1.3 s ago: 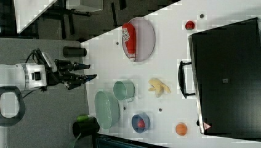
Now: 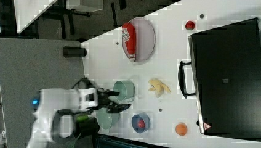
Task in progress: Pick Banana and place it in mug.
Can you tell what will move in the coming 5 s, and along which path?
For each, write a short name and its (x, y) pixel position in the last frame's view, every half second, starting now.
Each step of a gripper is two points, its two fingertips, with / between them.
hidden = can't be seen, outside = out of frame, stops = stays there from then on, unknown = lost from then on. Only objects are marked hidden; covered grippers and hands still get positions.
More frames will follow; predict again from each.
yellow peeled toy banana: (158, 87) (159, 87) (159, 87) (158, 87) (153, 85) (122, 86) (89, 88) (97, 93) (105, 99) (116, 96) (122, 94)
black robot gripper: (119, 93)/(131, 105) (135, 91)/(143, 99) (151, 89)/(156, 93) (163, 87)/(165, 88) (156, 85)/(158, 86) (124, 87)/(126, 88) (91, 90)/(93, 91) (97, 95)/(100, 96) (104, 100)/(107, 102) (111, 96)/(117, 101) (105, 89)/(113, 97)

